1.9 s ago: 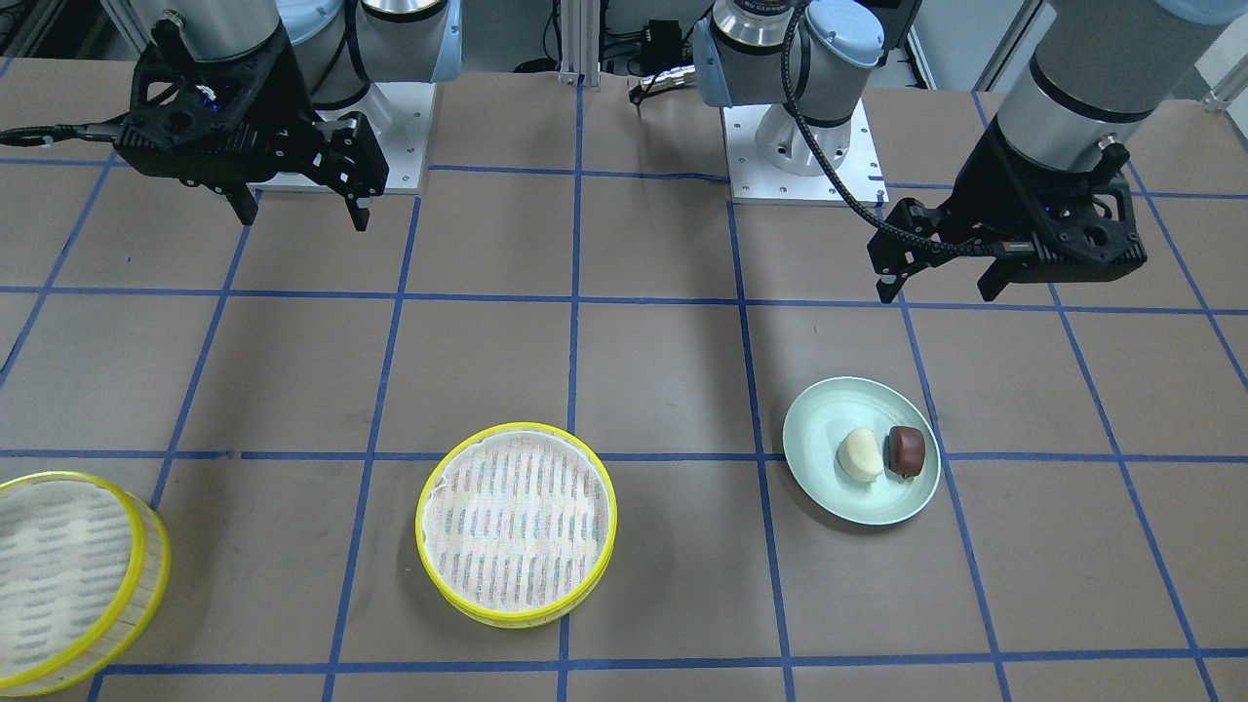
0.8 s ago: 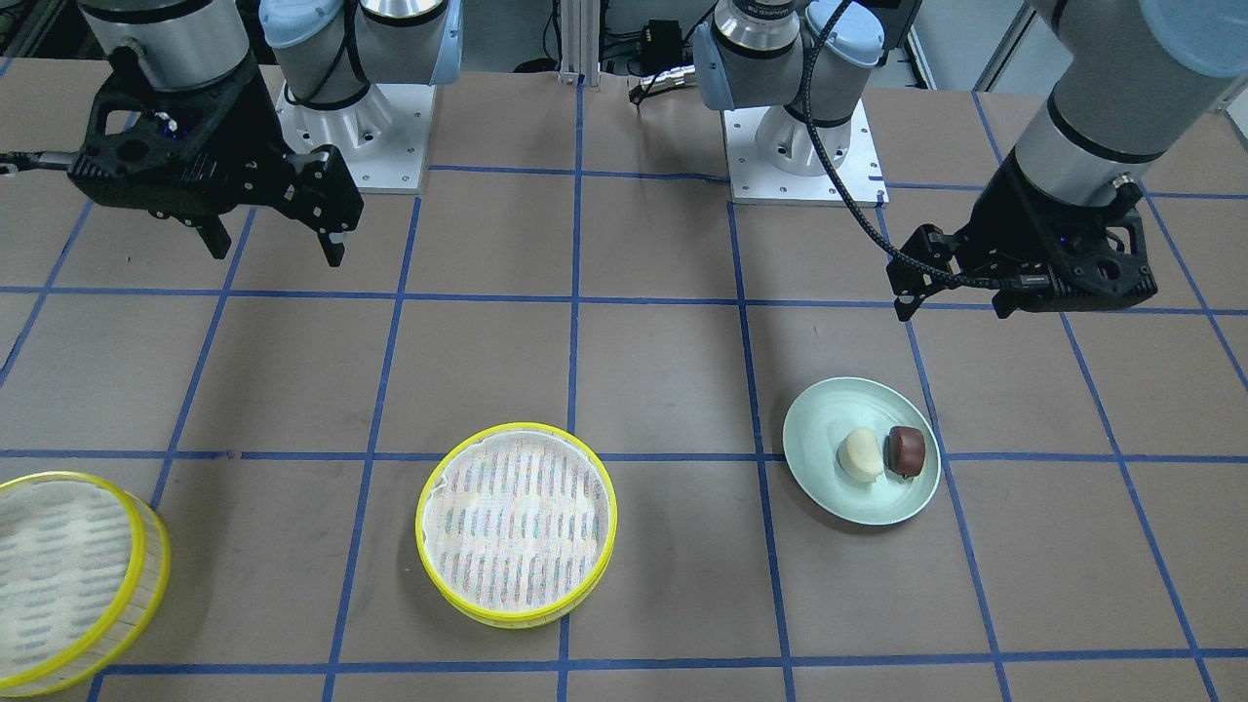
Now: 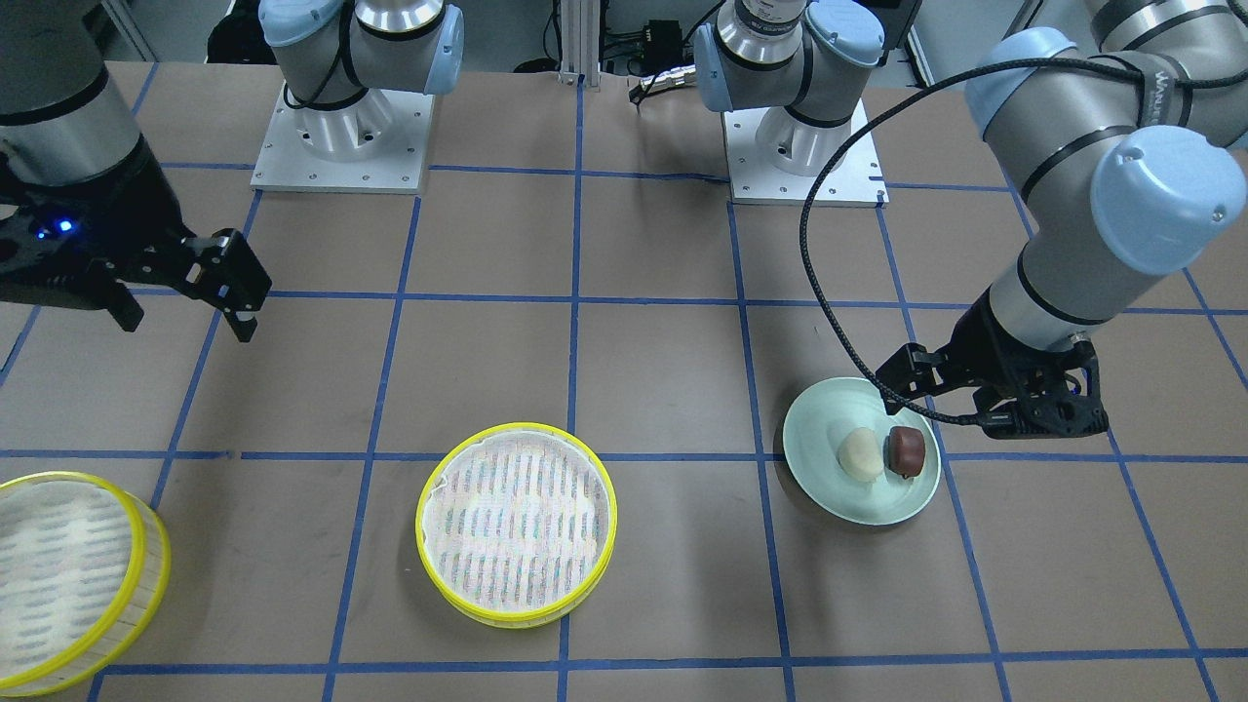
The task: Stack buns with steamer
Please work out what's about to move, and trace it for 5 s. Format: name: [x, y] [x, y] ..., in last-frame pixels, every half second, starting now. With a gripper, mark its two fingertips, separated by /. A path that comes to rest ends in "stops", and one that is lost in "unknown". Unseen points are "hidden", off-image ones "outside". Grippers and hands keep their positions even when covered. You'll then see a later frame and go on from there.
white bun: [860, 454] [860, 454] [860, 454] [860, 454] [860, 454] [860, 466] [860, 480] [770, 503] [671, 526] [603, 536] [584, 527]
yellow-rimmed steamer tray: [59, 581] [59, 581] [59, 581] [59, 581] [59, 581] [59, 581] [59, 581] [59, 569] [60, 556] [79, 546] [116, 540]
robot's left gripper: [972, 404]/[890, 407] [948, 426]/[872, 429] [922, 437]/[852, 440] [905, 452]/[839, 454] [884, 456]/[831, 457] [863, 459]/[852, 459] [853, 481]/[847, 482] [743, 531]/[738, 532] [644, 550]/[640, 551] [605, 539]/[601, 541] [596, 516]/[571, 530]
robot's right gripper: [246, 332]/[142, 324] [90, 436]/outside outside outside outside outside outside outside outside outside outside

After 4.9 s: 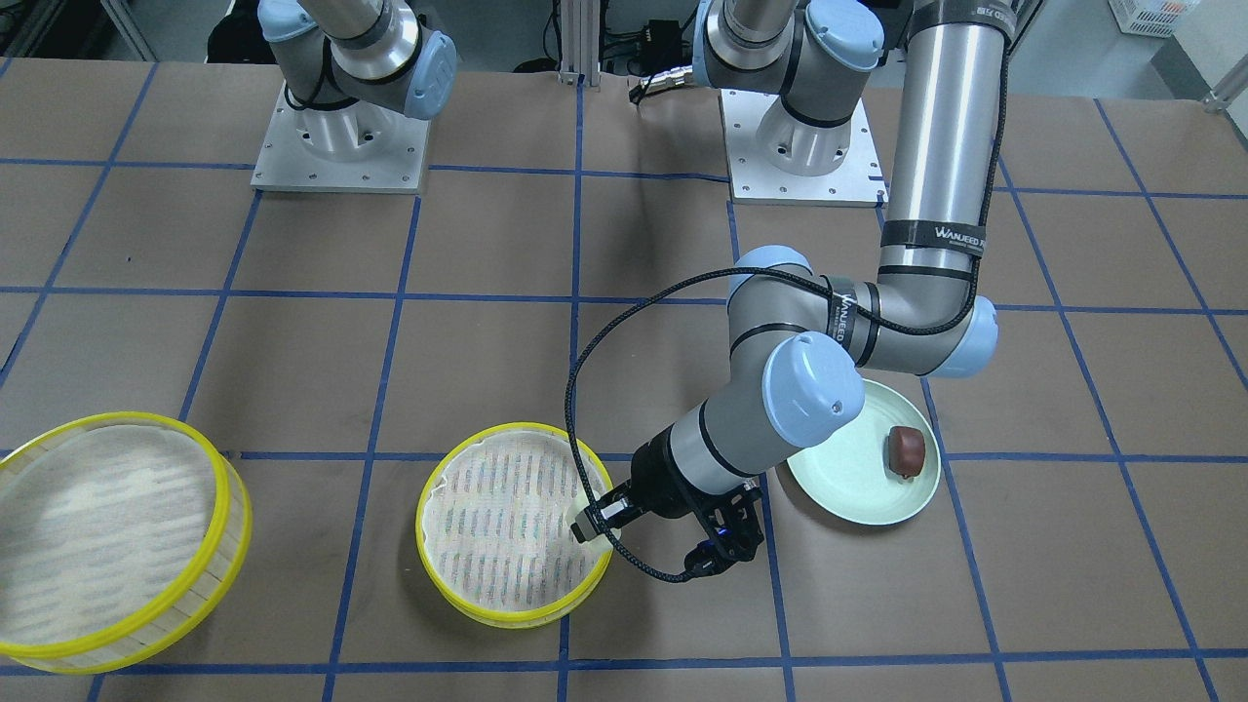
white bun: [587, 528] [577, 522] [568, 516] [565, 513] [564, 511] hidden hidden hidden hidden hidden hidden
brown bun: [907, 450] [907, 450] [907, 450] hidden hidden hidden [907, 450] [907, 450] [907, 450] [907, 450] [878, 460]
yellow-rimmed steamer tray: [111, 542] [126, 535] [141, 528] [269, 521] [416, 515] [470, 517] [514, 517] [511, 507] stops
robot's left gripper: [593, 526]/[581, 532] [595, 495]/[550, 524] [588, 481]/[534, 519] [684, 511]/[627, 540] [873, 487]/[806, 503] [953, 436]/[878, 428] [930, 441]/[863, 425] [939, 459]/[872, 443] [929, 458]/[884, 448] [909, 452]/[901, 451] [909, 460]/[902, 459]
robot's right gripper: outside [16, 505]/[8, 504] [18, 502]/[10, 501] [88, 493]/[80, 492] [328, 476]/[320, 474] [424, 477]/[417, 475] [422, 476]/[415, 473] [422, 467]/[415, 465] stops

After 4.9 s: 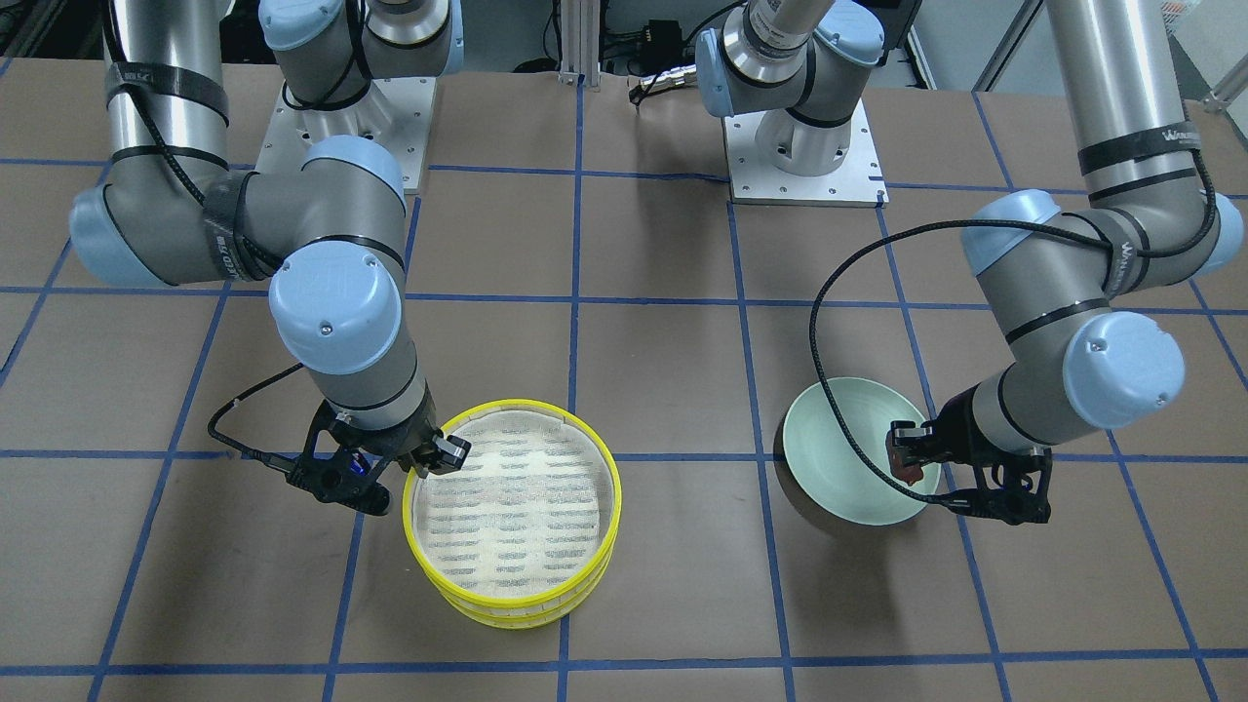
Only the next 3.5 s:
brown bun: [907, 454] [808, 474] [710, 493] [645, 504] [614, 505] [583, 507] stops
robot's left gripper: [912, 457]/[905, 456] [860, 467]/[855, 467] [733, 500]/[728, 502] [627, 502]/[622, 504] [591, 486]/[584, 489] [619, 468]/[566, 494] [723, 478]/[655, 495] [903, 451]/[823, 457]
robot's right gripper: [425, 464]/[416, 461] [445, 467]/[386, 447] [422, 368]/[332, 349] [399, 253]/[297, 247] [340, 239]/[232, 242] [331, 232]/[222, 235] [354, 215]/[246, 216] [364, 213]/[255, 212]

